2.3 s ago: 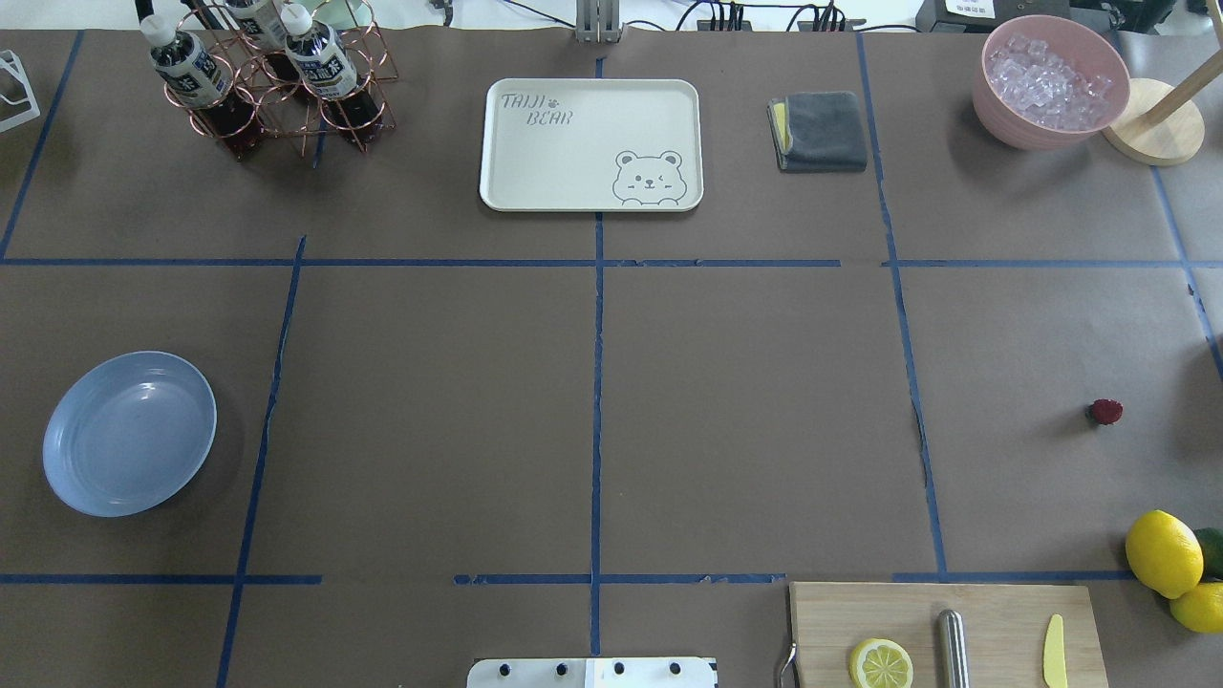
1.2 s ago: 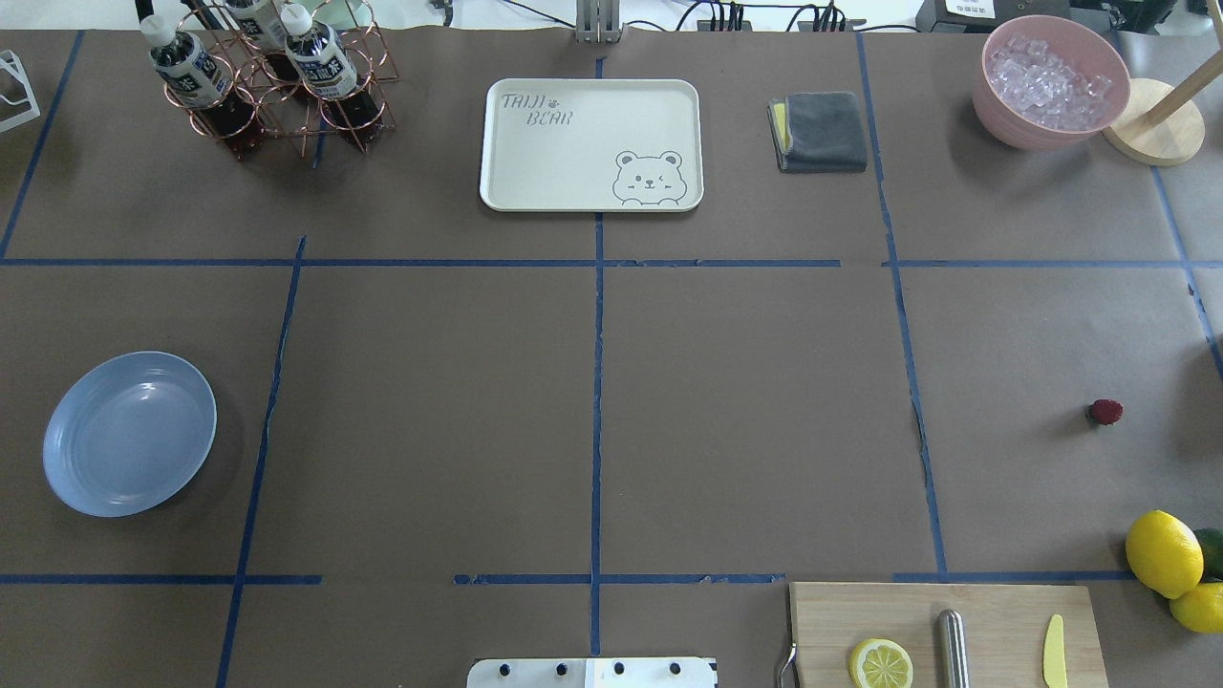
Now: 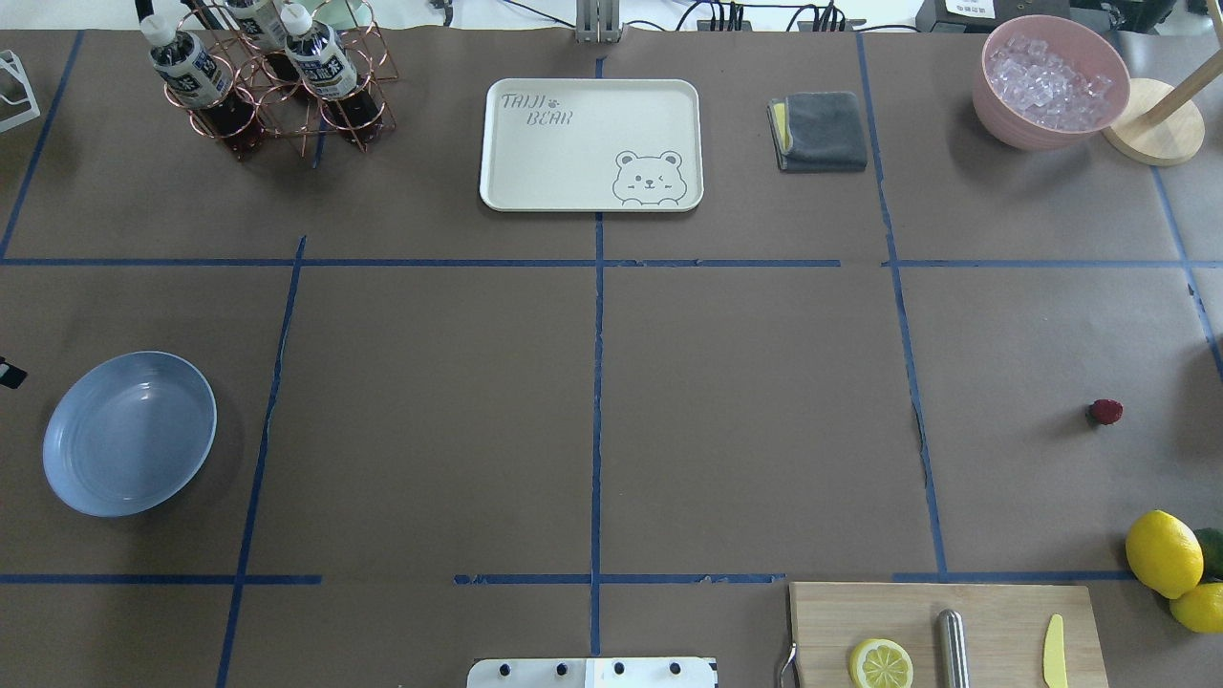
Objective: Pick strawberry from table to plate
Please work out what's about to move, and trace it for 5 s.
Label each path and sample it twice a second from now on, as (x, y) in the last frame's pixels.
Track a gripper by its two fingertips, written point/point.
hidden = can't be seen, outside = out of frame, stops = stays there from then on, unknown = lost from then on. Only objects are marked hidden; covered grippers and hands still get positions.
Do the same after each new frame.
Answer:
blue plate: (130, 434) (130, 434) (130, 434) (130, 434) (150, 425) (224, 411) (397, 394) (569, 376) (590, 380) stops
robot's left gripper: outside/(26, 384) (26, 388)/(67, 413) (55, 395)/(92, 417) (67, 401)/(96, 418) (83, 408)/(88, 411) (127, 375)/(130, 375) (295, 333)/(299, 333) (481, 379)/(485, 379) (521, 383)/(525, 383) stops

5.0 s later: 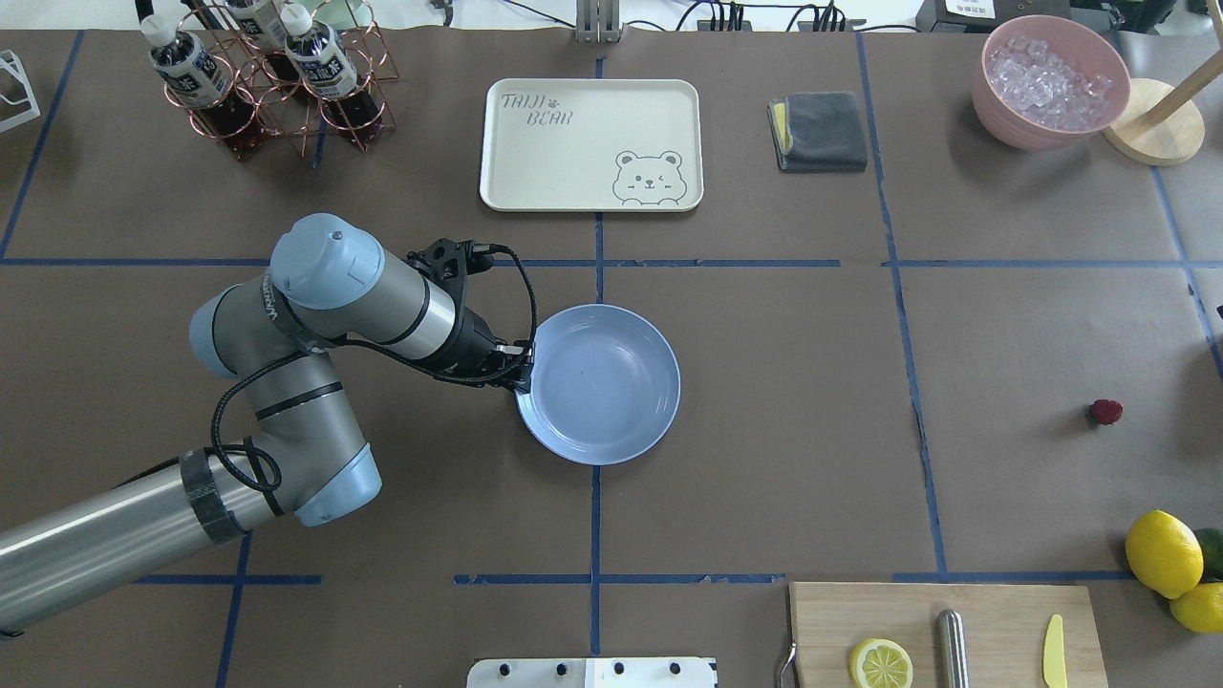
red strawberry: (1104, 411) (1104, 411) (1104, 411) (1104, 411) (1104, 411) (1104, 411) (1104, 411) (1101, 410) (1090, 405) (1042, 396) (885, 373)
robot's left gripper: (522, 386)/(526, 386) (505, 369)/(546, 364) (488, 345)/(534, 338) (481, 340)/(528, 331) (480, 340)/(529, 329) (481, 340)/(530, 329) (480, 340)/(530, 328) (479, 340)/(530, 328) (479, 340)/(530, 327) (477, 340)/(529, 328) (466, 340)/(518, 328)
robot's right gripper: outside (1208, 322)/outside (1153, 331)/(1213, 323) (1052, 354)/(1116, 354) (1049, 387)/(1115, 387) (1072, 405)/(1138, 407) (1080, 411)/(1138, 412) (1083, 412)/(1132, 413) (1089, 413)/(1116, 414) (1045, 396)/(1068, 398) (879, 370)/(901, 377)

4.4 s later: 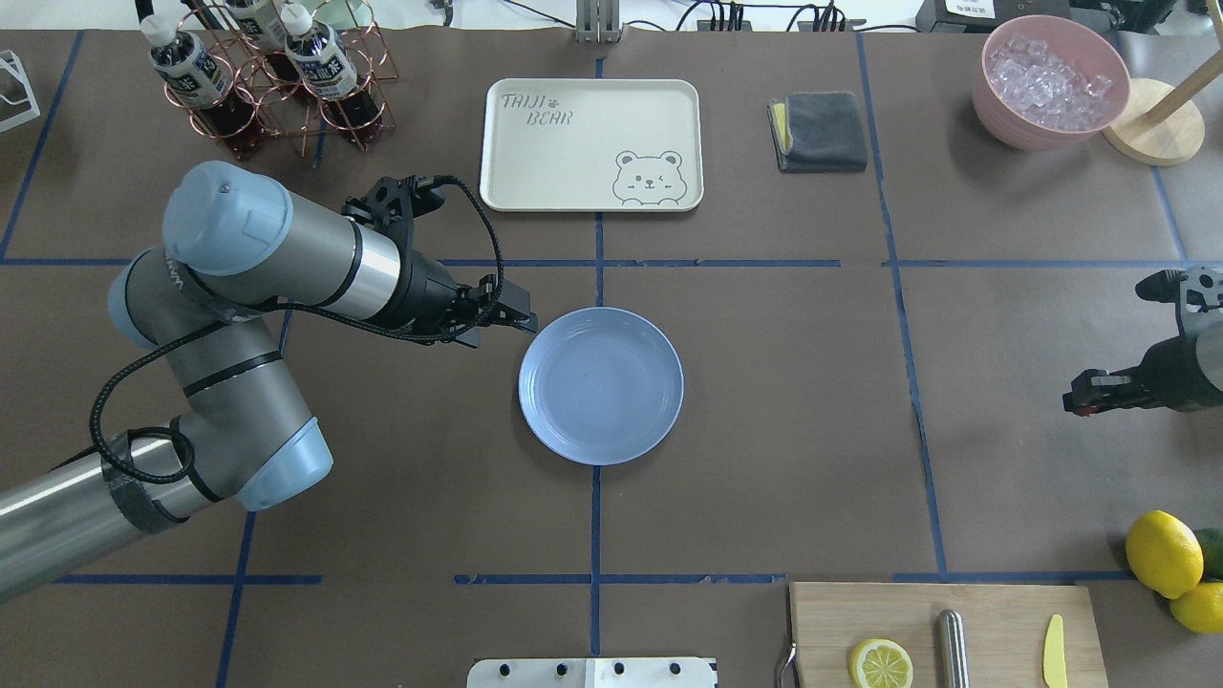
red strawberry: (1082, 401) (924, 379) hidden hidden hidden hidden hidden hidden hidden (604, 384) (604, 384)
robot's left gripper: (479, 339)/(531, 327) (469, 341)/(521, 329) (450, 337)/(501, 324) (380, 342)/(430, 328) (347, 350)/(397, 336) (346, 349)/(397, 335) (347, 349)/(397, 335) (346, 350)/(397, 335) (345, 349)/(396, 334) (294, 336)/(344, 329) (118, 300)/(167, 318)
robot's right gripper: (1067, 404)/(1090, 405) (924, 372)/(945, 378) (735, 379)/(758, 389) (615, 397)/(638, 408) (573, 381)/(595, 392) (582, 374)/(604, 385) (590, 379)/(612, 390) (589, 380)/(615, 394) (573, 368)/(634, 399) (663, 351)/(734, 385) (902, 309)/(981, 329)

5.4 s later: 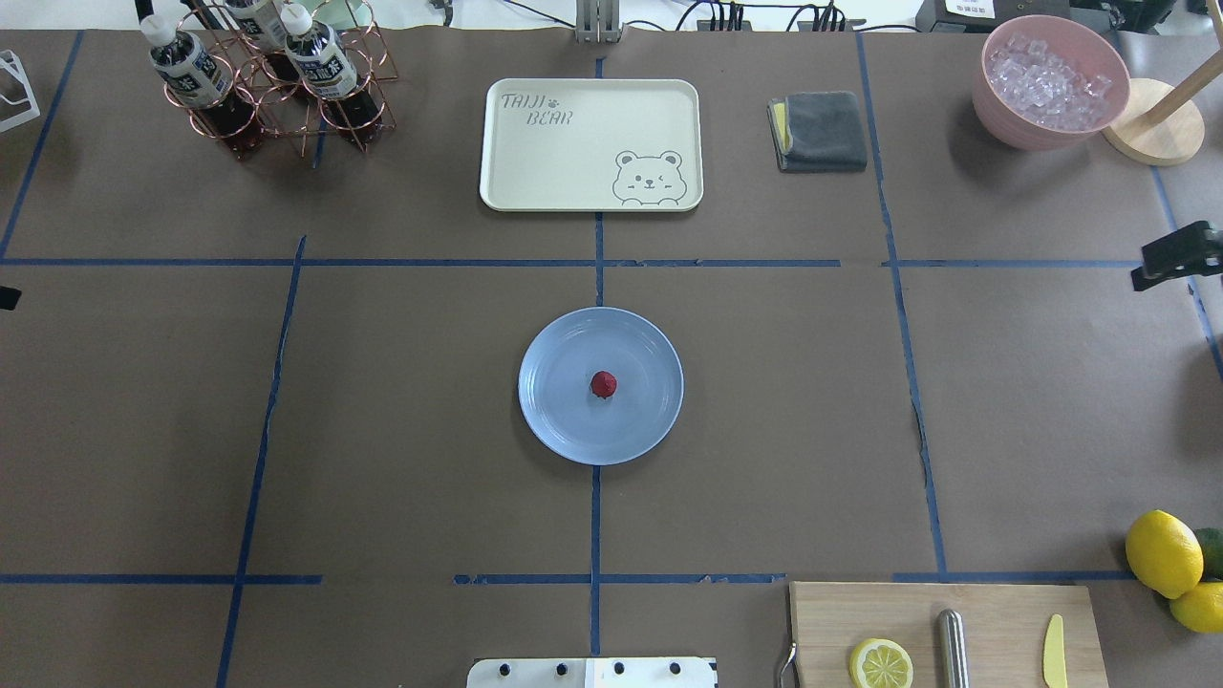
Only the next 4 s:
robot's left gripper: outside/(21, 303) outside outside outside outside outside outside outside outside
robot's right gripper: (1136, 284)/(1220, 286) outside outside outside outside outside outside outside outside

